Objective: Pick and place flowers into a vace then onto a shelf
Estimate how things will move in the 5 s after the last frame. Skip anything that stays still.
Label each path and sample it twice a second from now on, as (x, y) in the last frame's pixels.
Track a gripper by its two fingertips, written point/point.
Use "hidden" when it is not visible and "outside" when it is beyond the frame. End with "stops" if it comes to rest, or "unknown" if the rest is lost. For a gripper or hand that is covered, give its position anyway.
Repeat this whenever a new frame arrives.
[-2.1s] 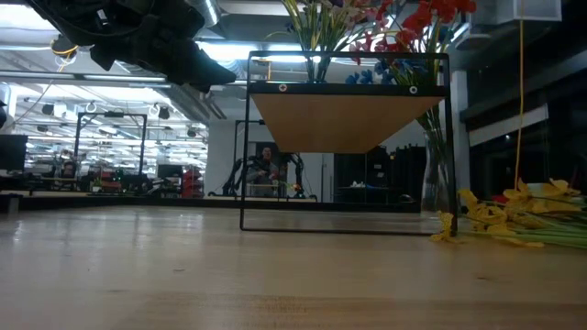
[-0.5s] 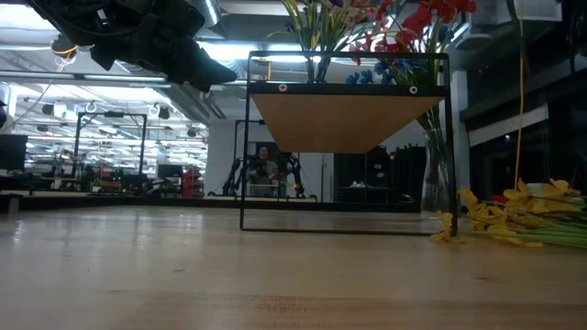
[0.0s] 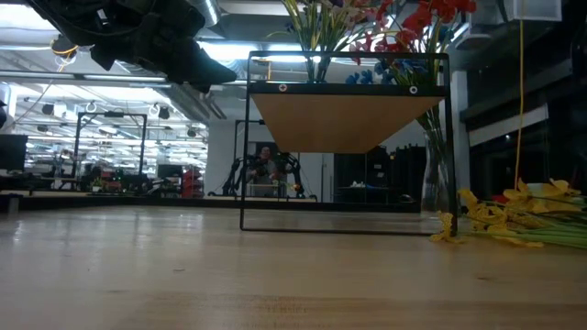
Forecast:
orange flower bunch: (502, 7) (504, 6) (512, 9) (514, 10) (505, 9) hidden (488, 9) (495, 4) hidden hidden (483, 7)
robot's left gripper: (234, 78)/(234, 78) (234, 78)/(234, 78) (235, 78)/(234, 78) (236, 74)/(236, 74) (236, 74)/(236, 74) (236, 74)/(236, 74) (238, 70)/(238, 69) (239, 66)/(239, 66) stops
robot's right gripper: outside outside outside outside outside outside (492, 18)/(492, 18) outside outside outside outside

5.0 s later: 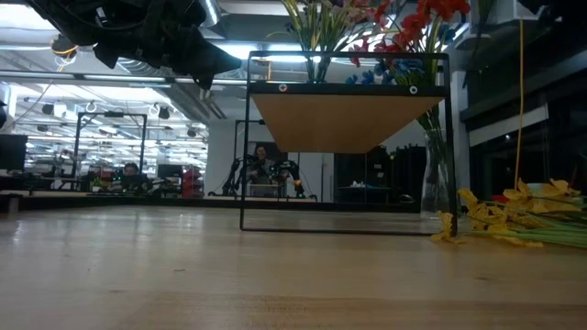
orange flower bunch: (483, 7) (477, 9) (468, 15) (458, 22) (446, 35) (439, 48) (438, 60) (439, 69) stops
robot's right gripper: outside (490, 3)/(490, 3) (471, 23)/(471, 23) (454, 44)/(454, 44) (439, 62)/(439, 62) (433, 71)/(434, 72) (429, 86)/(431, 91) (433, 90)/(435, 94) (442, 88)/(442, 91) (449, 97)/(448, 102) (456, 84)/(455, 94)

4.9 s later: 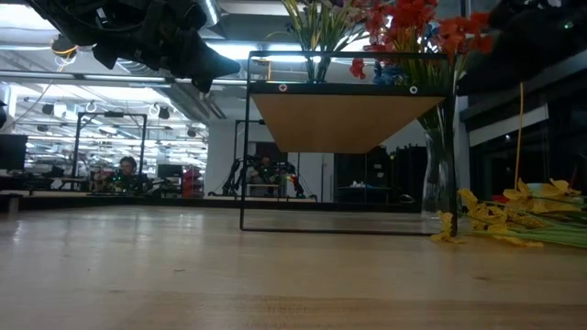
robot's right gripper: (455, 87)/(454, 95) (465, 76)/(462, 90) (485, 95)/(483, 112) (504, 110)/(506, 129) (518, 125)/(518, 134) (572, 145)/(572, 145) outside outside outside outside outside

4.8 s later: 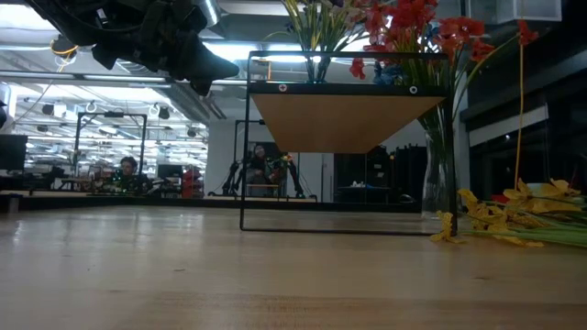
yellow flower bunch: (526, 217) (526, 217) (526, 217) (526, 217) (526, 217) (528, 216) (530, 215) (537, 206) (544, 173) (553, 139) hidden

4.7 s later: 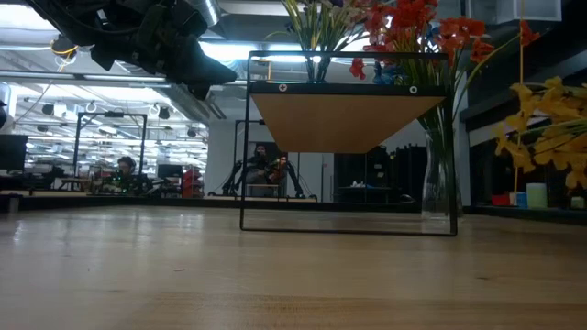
yellow flower bunch: (556, 130) hidden hidden hidden hidden hidden hidden (525, 8) (491, 10) (467, 12) (452, 12)
robot's right gripper: outside outside outside outside outside outside outside outside outside outside/(462, 0) (451, 8)/(451, 8)

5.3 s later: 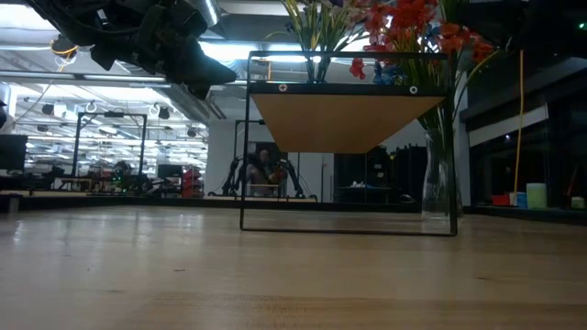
yellow flower bunch: (450, 11) (449, 9) (445, 18) (441, 27) (436, 35) (433, 41) (428, 49) (431, 58) (432, 59) stops
robot's right gripper: (451, 8)/(451, 9) (452, 4)/(452, 4) (451, 6)/(451, 6) (435, 29)/(435, 29) (430, 43)/(430, 43) (430, 49)/(430, 50) (425, 63)/(425, 63) (425, 74)/(425, 75) stops

